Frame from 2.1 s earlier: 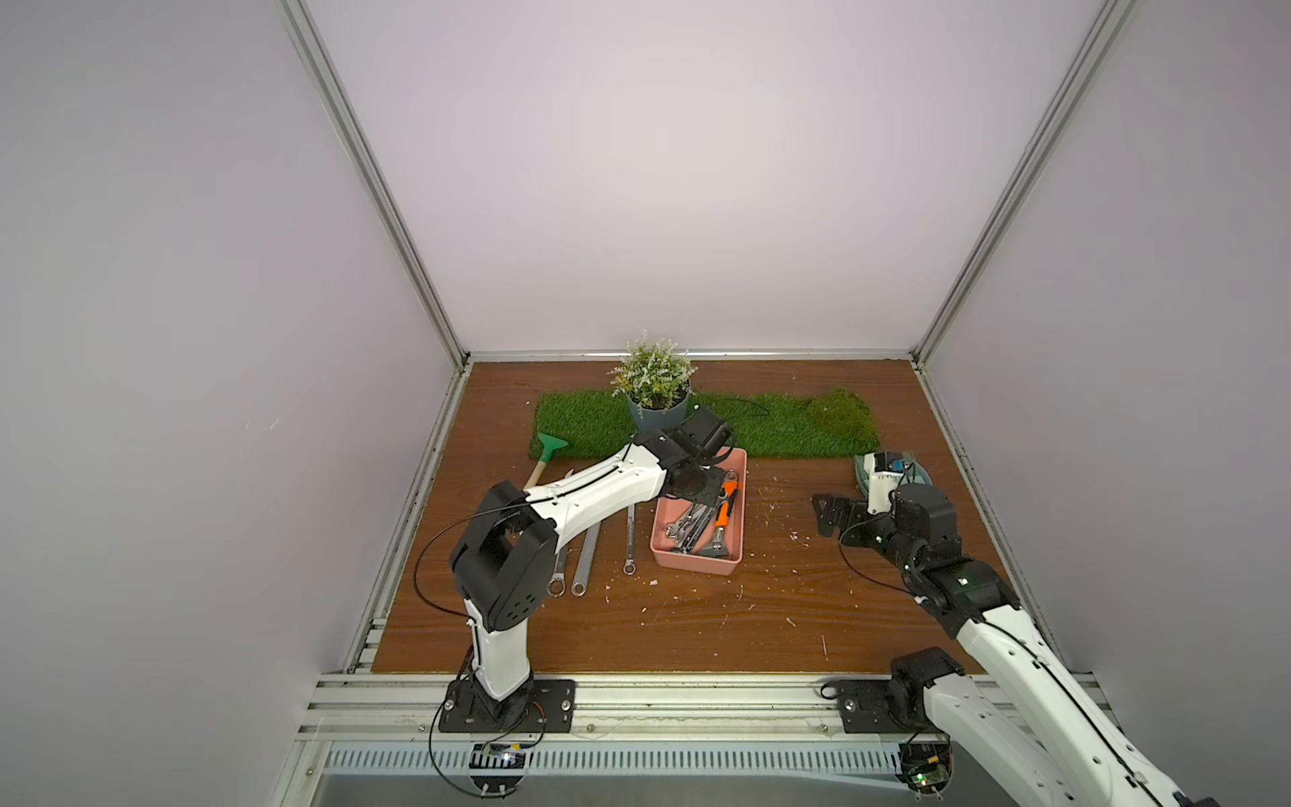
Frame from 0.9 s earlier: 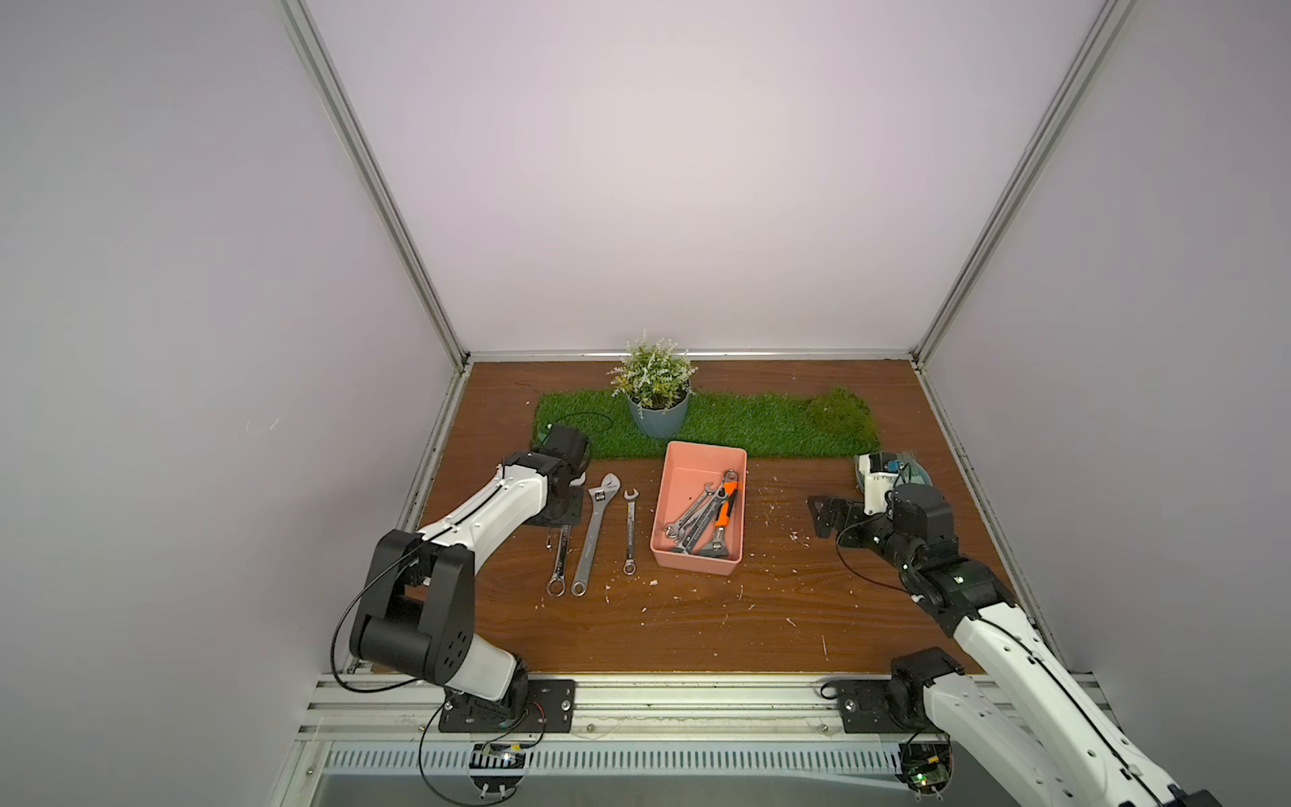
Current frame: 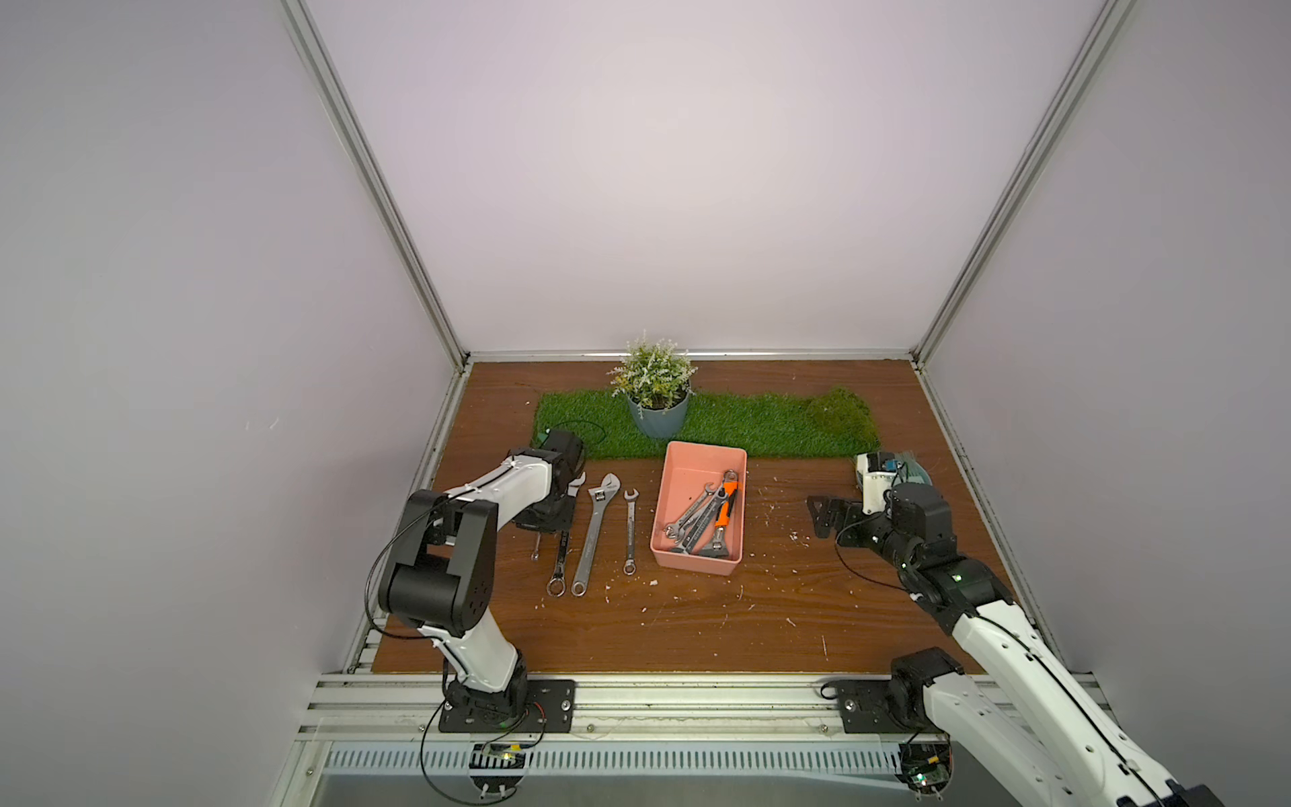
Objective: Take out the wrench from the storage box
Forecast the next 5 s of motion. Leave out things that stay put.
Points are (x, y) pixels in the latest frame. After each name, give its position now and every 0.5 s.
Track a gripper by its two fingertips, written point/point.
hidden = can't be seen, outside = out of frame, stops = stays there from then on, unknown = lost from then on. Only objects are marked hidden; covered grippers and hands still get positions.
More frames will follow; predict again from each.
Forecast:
robot's left gripper: (537, 526)/(544, 527) (538, 522)/(552, 524) (582, 474)/(612, 477) (603, 491)/(645, 490) (614, 478)/(654, 476) stops
robot's right gripper: (806, 499)/(852, 501) (806, 499)/(851, 501) (797, 485)/(836, 490) (722, 489)/(762, 494) (694, 501)/(726, 509) (691, 511)/(717, 518) (695, 507)/(715, 513) (703, 503)/(710, 506) (702, 492)/(702, 492) (693, 488)/(705, 491) (695, 504)/(708, 506)

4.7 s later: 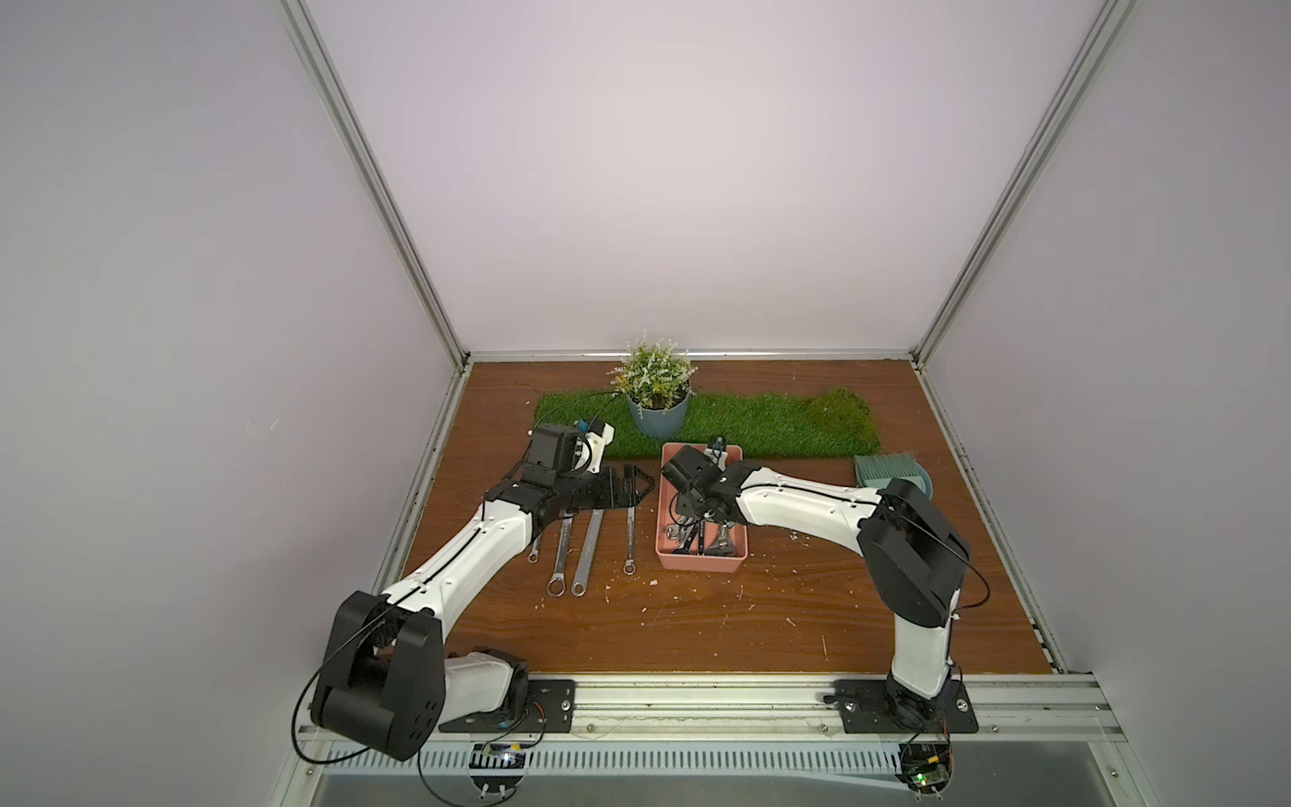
slim silver combination wrench: (702, 516) (702, 516) (700, 516) (698, 514) (698, 514) (698, 514) (698, 514) (698, 514) (700, 510) (725, 498) (762, 494)
robot's right gripper: (693, 497)/(706, 500) (693, 502)/(706, 504) (685, 498)/(696, 499) (689, 496)/(695, 497) (695, 481)/(696, 481) (696, 476)/(704, 476) (694, 499)/(707, 500) (687, 497)/(698, 498) (692, 495)/(695, 495) (696, 473)/(699, 473) (778, 474)/(781, 475)

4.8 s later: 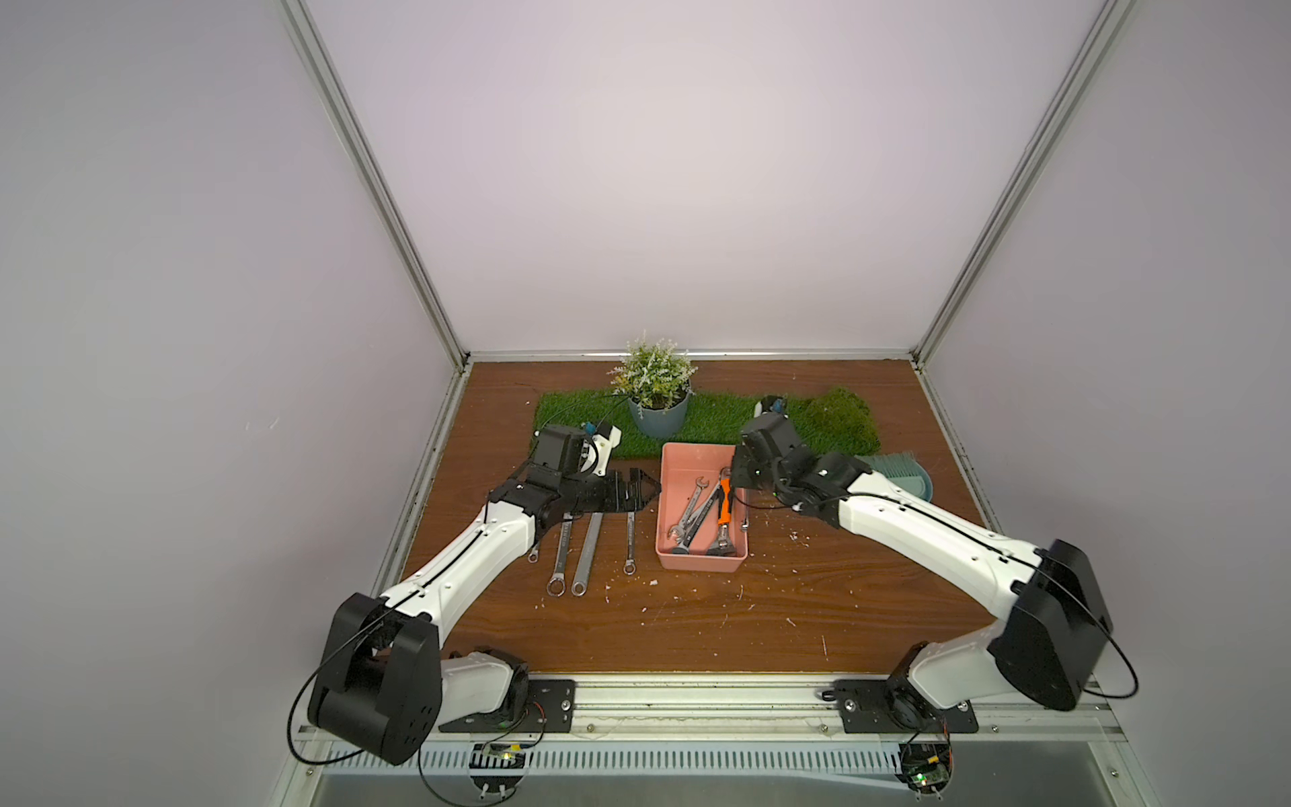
slim silver combination wrench: (761, 486) (765, 506) (769, 525) stops
robot's right gripper: (741, 458)/(744, 458) (772, 514)/(774, 514) (760, 507)/(769, 508) (752, 479)/(767, 481) (683, 489)/(703, 492) (675, 495)/(693, 499) (680, 493)/(685, 494) (690, 490)/(691, 490) (677, 504)/(694, 507) (673, 506)/(689, 508) (684, 516)/(698, 516)

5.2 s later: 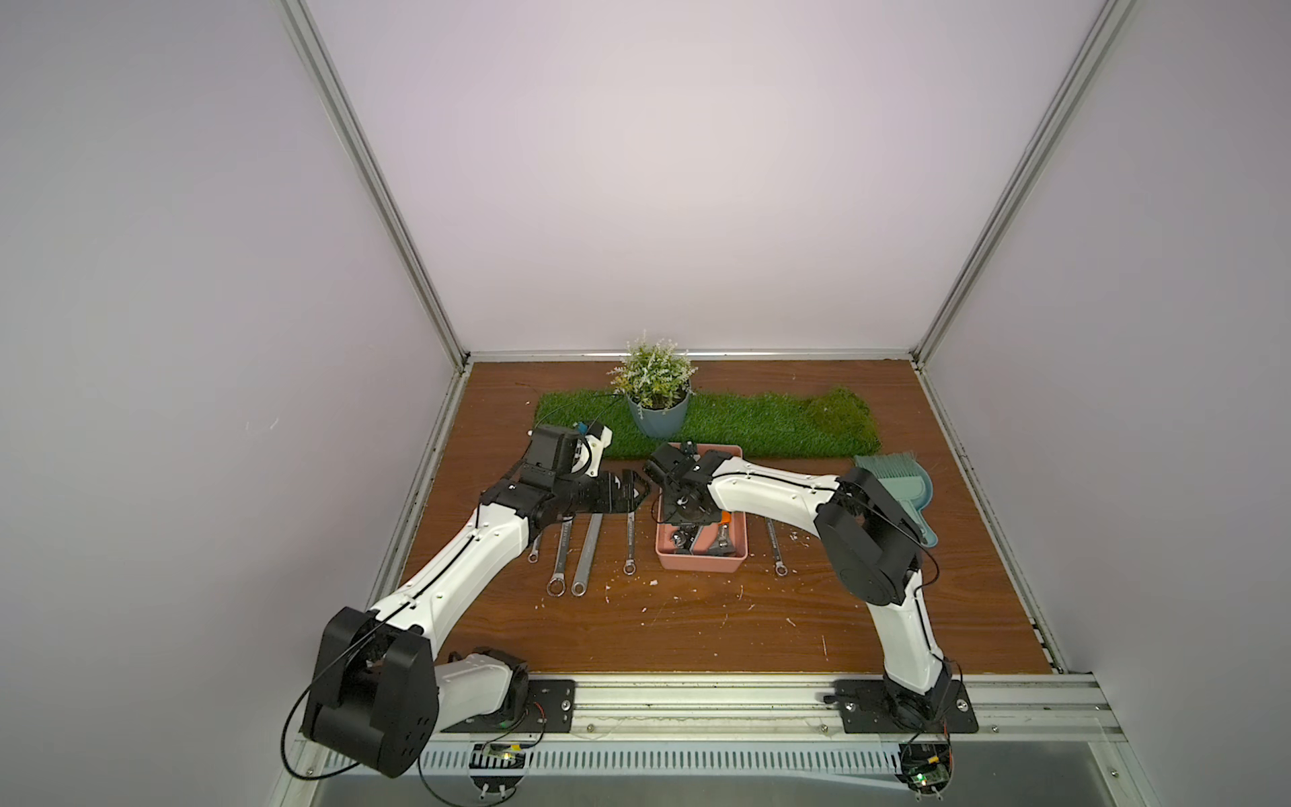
short silver open-end wrench: (684, 508) (685, 506) (692, 502) (714, 498) (785, 527) (797, 533) stops
robot's left gripper: (609, 489)/(649, 488) (607, 489)/(646, 487) (609, 491)/(648, 489) (615, 486)/(654, 483) (632, 481)/(670, 479) (639, 483)/(679, 482) (640, 483)/(680, 482) (632, 480)/(672, 479) stops
robot's right gripper: (681, 515)/(695, 514) (679, 508)/(686, 508) (693, 508)/(699, 508) (701, 489)/(708, 489) (792, 523)/(799, 523) (792, 533)/(799, 532) (781, 515)/(802, 514) (697, 498)/(722, 497) (706, 525)/(730, 527) (708, 515)/(730, 518) (716, 510)/(723, 511)

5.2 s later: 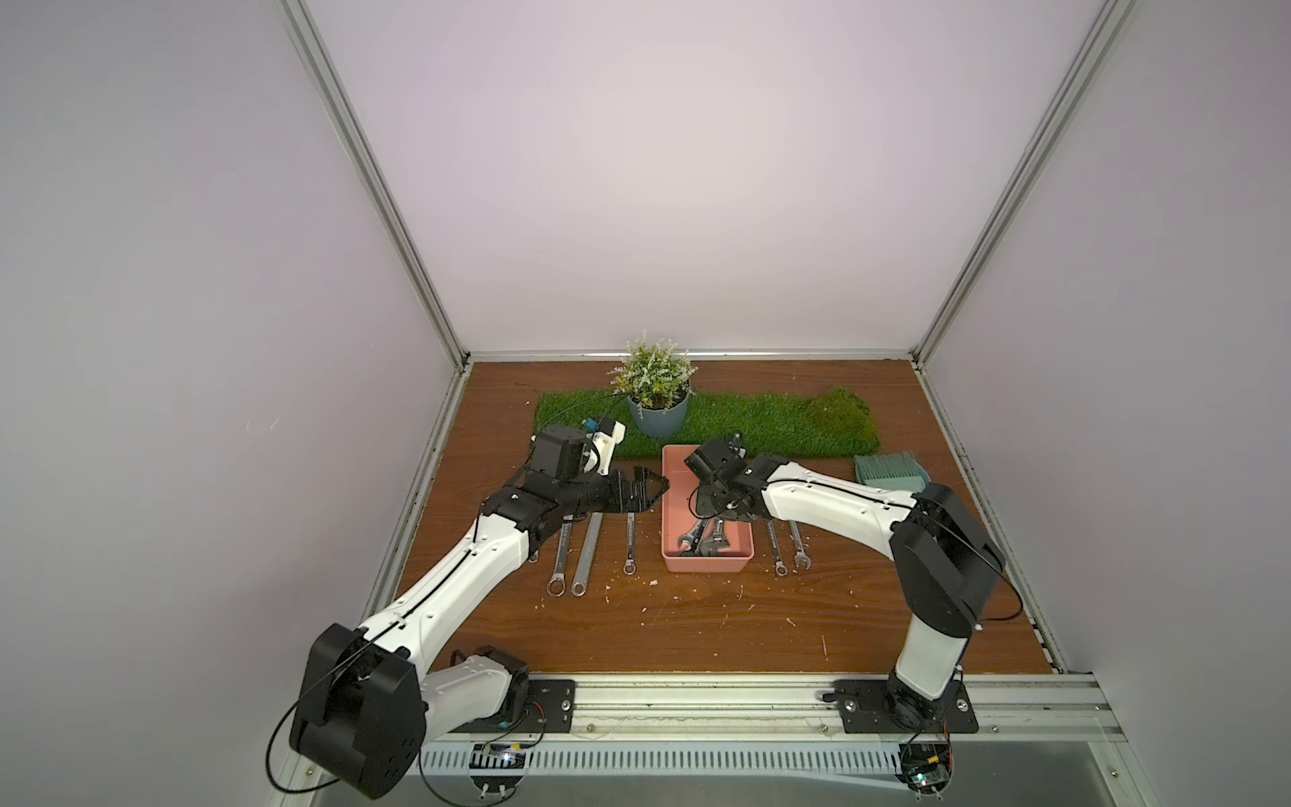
orange-handled adjustable wrench: (720, 512) (719, 512) (717, 512) (716, 510) (716, 510) (714, 510) (711, 510) (710, 510) (712, 510) (716, 505) (760, 503)
robot's right gripper: (717, 501)/(717, 501) (710, 499)/(727, 502) (708, 507)/(727, 510) (714, 501)/(722, 503) (713, 496)/(728, 498) (705, 498)/(725, 502) (703, 495)/(722, 499) (700, 496)/(713, 500) (706, 497)/(719, 500) (707, 484)/(720, 486) (744, 453)/(759, 455)

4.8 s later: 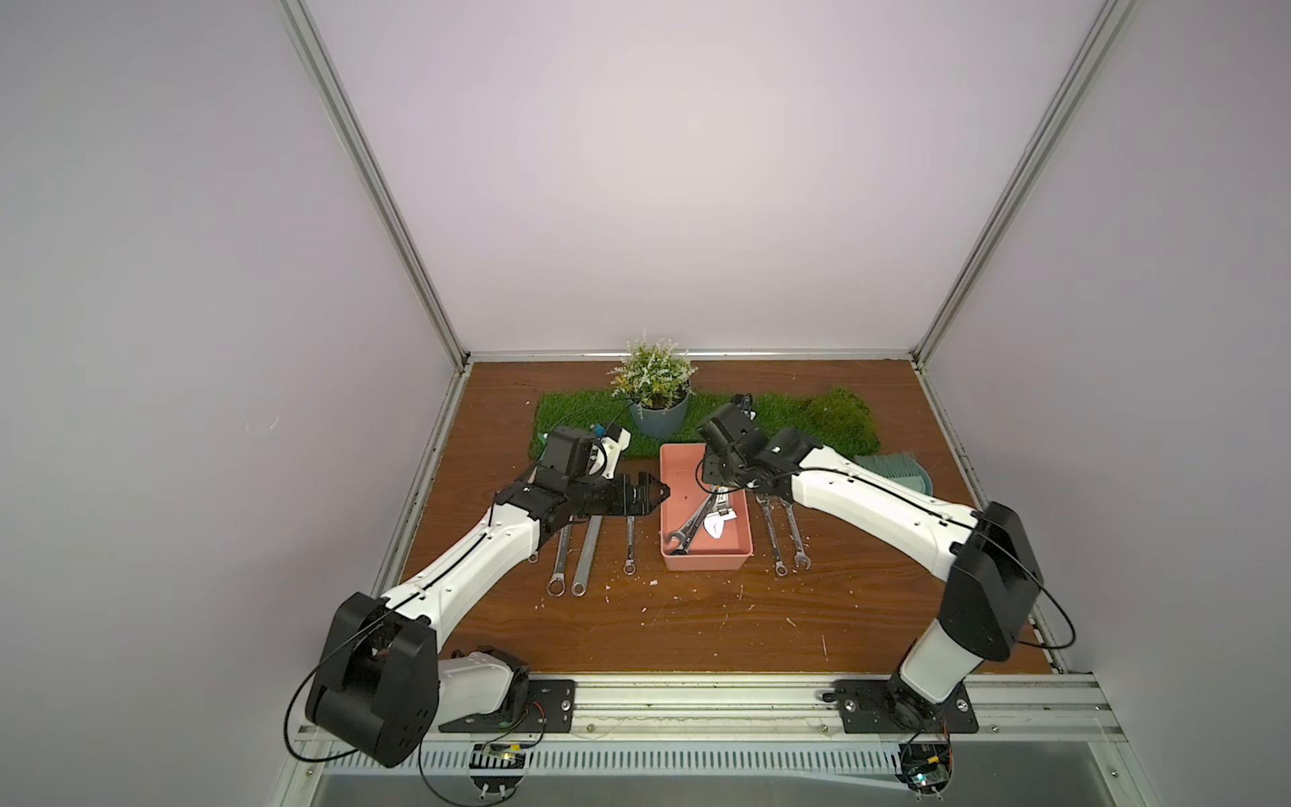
orange-handled adjustable wrench: (724, 492) (815, 518) stops
large silver open-end wrench: (698, 510) (698, 510) (698, 510) (698, 510) (698, 510) (698, 510) (700, 512) (705, 512) (746, 503) (819, 509) (849, 535)
robot's right gripper: (715, 461)/(730, 462) (802, 492)/(817, 494) (804, 509)/(818, 509) (800, 490)/(826, 490) (697, 483)/(722, 486) (691, 500)/(712, 506) (697, 502)/(705, 504) (703, 493)/(710, 495) (723, 467)/(731, 469) (819, 474)/(827, 473) (838, 499)/(846, 498)

